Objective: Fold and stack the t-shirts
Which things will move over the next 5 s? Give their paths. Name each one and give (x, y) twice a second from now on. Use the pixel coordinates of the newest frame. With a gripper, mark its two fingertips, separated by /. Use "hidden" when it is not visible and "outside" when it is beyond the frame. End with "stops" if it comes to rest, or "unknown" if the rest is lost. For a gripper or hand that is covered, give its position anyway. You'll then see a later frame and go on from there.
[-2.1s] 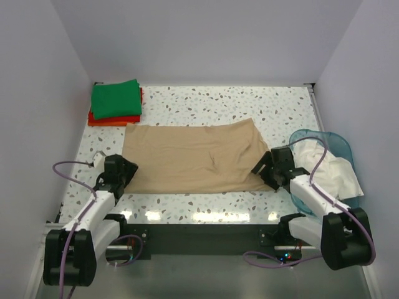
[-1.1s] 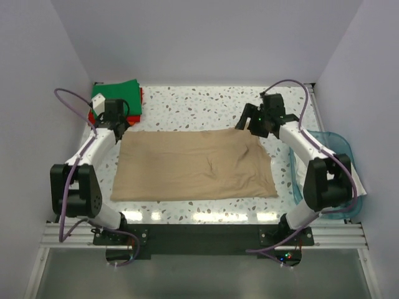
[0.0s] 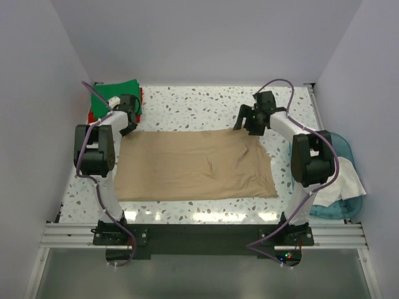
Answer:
tan t-shirt: (195, 165) (195, 164) (195, 164) (196, 162) (196, 161) (196, 161) (197, 158) (197, 156) (197, 155) (197, 161) (197, 163)
robot's left gripper: (124, 133)/(127, 131) (125, 132)/(125, 132) (125, 132)/(125, 132) (125, 126)/(125, 126) (120, 130)/(128, 125) (122, 133)/(123, 132) (124, 129)/(124, 129) (125, 117)/(125, 117) (123, 125)/(123, 125) (123, 136)/(123, 136) (122, 143)/(122, 143)
robot's right gripper: (235, 129)/(249, 133) (240, 121)/(253, 126) (244, 125)/(247, 127) (246, 117)/(246, 117) (246, 117)/(246, 117) (246, 117)/(247, 117) (250, 117)/(250, 118) (253, 114)/(253, 114) (255, 124)/(256, 125) (258, 138)/(258, 139) (258, 144)/(258, 145)

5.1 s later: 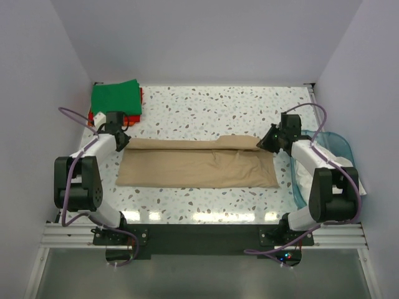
robot's left gripper: (122, 144)/(122, 144) (122, 151)/(122, 150) (120, 150)/(126, 142) (149, 141)/(158, 135) (194, 130)/(204, 128) (214, 137)/(224, 135) (221, 139)/(228, 139) (227, 138)/(229, 138) (225, 138)/(230, 138) (221, 141)/(228, 141) (220, 140)/(227, 139)
robot's right gripper: (258, 145)/(258, 145) (257, 151)/(258, 152) (256, 146)/(263, 150) (251, 133)/(259, 136) (252, 138)/(262, 142) (253, 139)/(260, 142) (253, 142)/(254, 142) (252, 140)/(256, 141) (254, 140)/(261, 143) (254, 143)/(258, 145) (254, 144)/(254, 144)

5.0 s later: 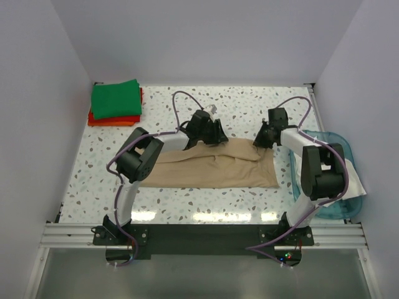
robot's left gripper: (220, 140)/(227, 139) (220, 133)/(226, 133) (222, 136)/(226, 136) (225, 138)/(226, 138) (225, 134)/(226, 134) (222, 145)/(222, 145) (222, 158)/(223, 158) (220, 165)/(220, 165) (218, 166)/(221, 166) (216, 161)/(220, 161) (217, 154)/(220, 154)
robot's right gripper: (254, 144)/(254, 144) (253, 141)/(253, 141) (253, 142)/(253, 142) (254, 141)/(254, 141) (255, 142)/(255, 142) (256, 148)/(256, 148) (256, 162)/(256, 162) (254, 171)/(255, 171) (250, 169)/(259, 174) (249, 165)/(257, 169) (246, 175)/(254, 179)

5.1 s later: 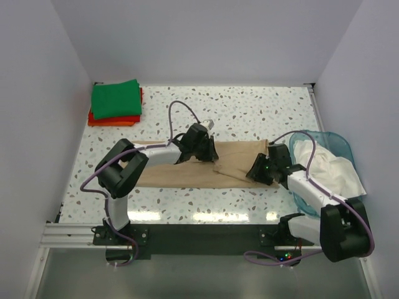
tan t-shirt: (198, 164) (198, 164) (197, 162) (197, 158) (202, 162) (209, 162) (210, 162) (212, 159) (218, 149) stops
robot's left gripper: (215, 157)/(218, 157) (212, 161)/(215, 161) (191, 167)/(193, 167) (191, 171)/(192, 171) (225, 172)/(229, 171) (213, 155)/(218, 155) (186, 187)/(187, 187) (192, 189)/(192, 189) (207, 181)/(212, 180) (195, 173)/(202, 173) (180, 192)/(190, 192)
robot's right gripper: (247, 175)/(254, 179) (248, 159)/(257, 164) (245, 160)/(253, 164) (238, 137)/(246, 141) (223, 103)/(233, 106) (227, 97)/(240, 101) (232, 118)/(242, 121) (229, 114)/(238, 116) (221, 100)/(234, 103) (232, 108)/(246, 112) (233, 185)/(244, 188)

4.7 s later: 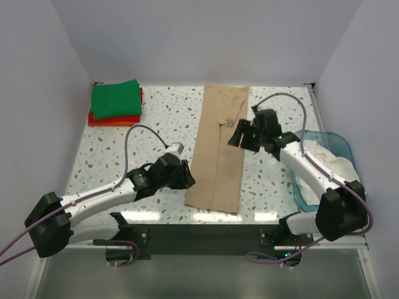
tan t-shirt: (219, 149) (219, 149) (219, 149) (219, 149) (219, 152) (220, 145) (220, 136) (221, 131) (221, 129) stops
robot's left gripper: (187, 181)/(194, 181) (179, 197)/(188, 197) (183, 199)/(189, 199) (186, 201)/(188, 201) (187, 205)/(187, 205) (198, 192)/(198, 192) (203, 160)/(203, 160) (204, 143)/(204, 143) (203, 136)/(203, 136) (202, 134)/(202, 134) (194, 130)/(202, 127)
robot's right gripper: (229, 143)/(240, 146) (234, 191)/(244, 194) (233, 203)/(241, 206) (233, 209)/(238, 212) (237, 213)/(237, 213) (238, 196)/(238, 196) (235, 164)/(235, 164) (237, 146)/(237, 146) (237, 140)/(237, 140) (238, 137)/(238, 137) (239, 129)/(245, 134)

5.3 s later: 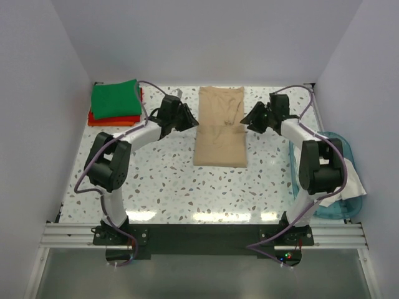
tan t-shirt: (221, 127) (221, 127) (220, 127) (215, 137) (209, 151) stops
robot's left gripper: (194, 125)/(198, 124) (215, 130)/(216, 130) (207, 130)/(208, 129) (199, 139)/(199, 139) (184, 162)/(184, 162) (180, 160)/(181, 160) (183, 182)/(184, 182) (187, 179)/(189, 179) (193, 192)/(195, 192) (184, 193)/(188, 192) (174, 195)/(182, 193)
robot's right gripper: (241, 122)/(247, 127) (226, 129)/(229, 130) (233, 129)/(236, 131) (228, 135)/(230, 137) (223, 155)/(226, 157) (228, 155)/(233, 156) (231, 184)/(235, 186) (227, 180)/(231, 182) (224, 192)/(227, 193) (232, 196)/(237, 197) (233, 198)/(238, 200)

